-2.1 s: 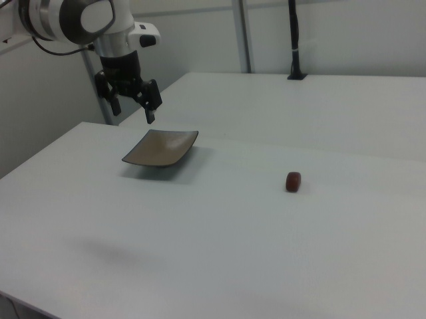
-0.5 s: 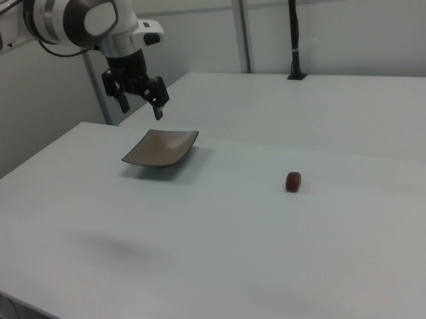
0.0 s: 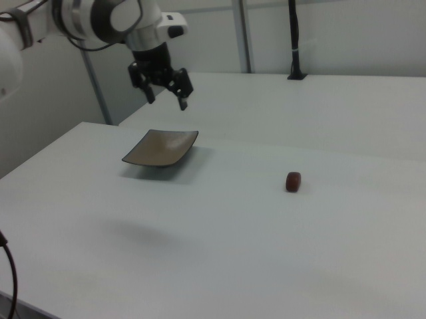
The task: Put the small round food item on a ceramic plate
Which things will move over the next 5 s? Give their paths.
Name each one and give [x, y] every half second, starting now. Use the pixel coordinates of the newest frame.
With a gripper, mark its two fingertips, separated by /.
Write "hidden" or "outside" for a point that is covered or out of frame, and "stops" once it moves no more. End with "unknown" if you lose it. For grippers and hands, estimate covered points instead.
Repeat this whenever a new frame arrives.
small reddish-brown food item: [294, 182] [294, 182] [294, 182] [294, 182] [294, 182] [294, 182] [293, 182] [292, 181] [292, 175] [283, 164] [244, 144]
black robot gripper: [152, 102]/[184, 109] [187, 113]/[217, 120] [221, 124]/[250, 131] [251, 135]/[279, 143] [260, 151]/[288, 157] [270, 167]/[297, 172] [278, 173]/[299, 177] [284, 178]/[298, 181] [287, 172]/[296, 174] [278, 159]/[285, 161] [240, 139]/[247, 140]

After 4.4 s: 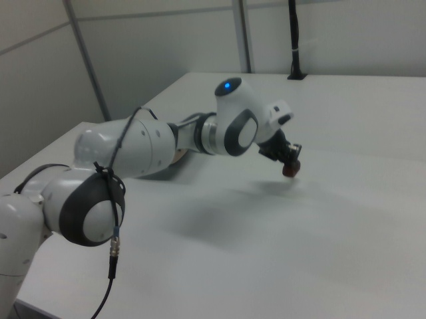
small reddish-brown food item: [292, 168] [253, 148] [214, 128] [190, 126] [170, 129] [157, 132] [161, 137] [163, 141] [165, 145] [167, 149] [167, 151]
black robot gripper: [287, 164]/[294, 165] [249, 144]/[256, 145] [210, 123]/[217, 125] [186, 121]/[192, 123] [166, 126]/[172, 126] [154, 130]/[160, 130] [157, 134]/[163, 135] [159, 139]/[166, 139] [160, 144]/[169, 144] [161, 149]/[171, 149] [155, 141]/[169, 142]

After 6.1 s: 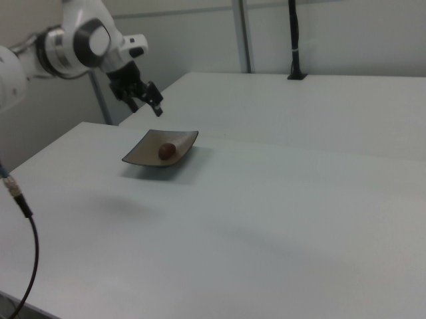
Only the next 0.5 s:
black robot gripper: [135, 111]/[159, 116] [97, 117]/[123, 125]

